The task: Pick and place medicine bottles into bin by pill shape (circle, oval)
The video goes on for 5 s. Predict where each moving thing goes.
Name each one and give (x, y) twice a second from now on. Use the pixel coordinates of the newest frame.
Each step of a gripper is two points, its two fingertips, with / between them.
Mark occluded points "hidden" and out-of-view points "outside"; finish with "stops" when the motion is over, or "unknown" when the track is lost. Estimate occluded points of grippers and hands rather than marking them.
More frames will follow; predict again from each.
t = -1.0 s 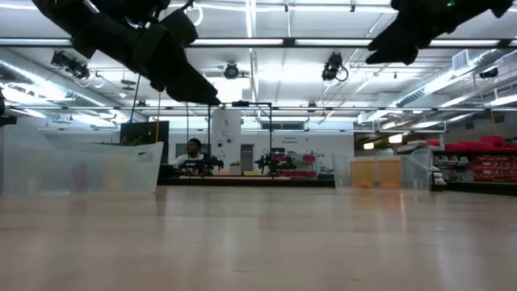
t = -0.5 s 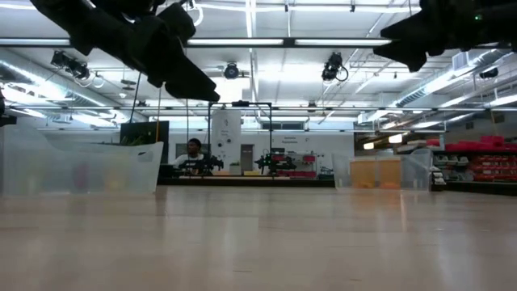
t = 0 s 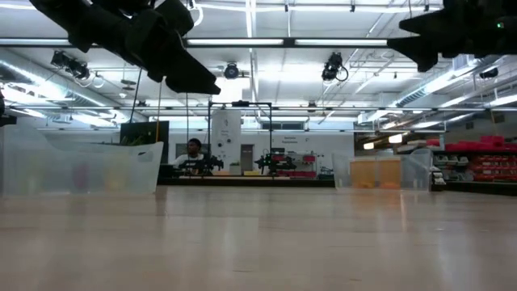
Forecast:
robot's left gripper: (220, 93)/(216, 83) (224, 82)/(220, 71) (225, 80)/(222, 68) (225, 80)/(222, 68) (197, 44)/(182, 20) (130, 36)/(87, 5) (105, 47)/(54, 21) (107, 44)/(58, 26) stops
robot's right gripper: (402, 23)/(389, 41) (402, 51)/(391, 67) (405, 51)/(392, 70) (405, 50)/(392, 71) (404, 56)/(391, 76) stops

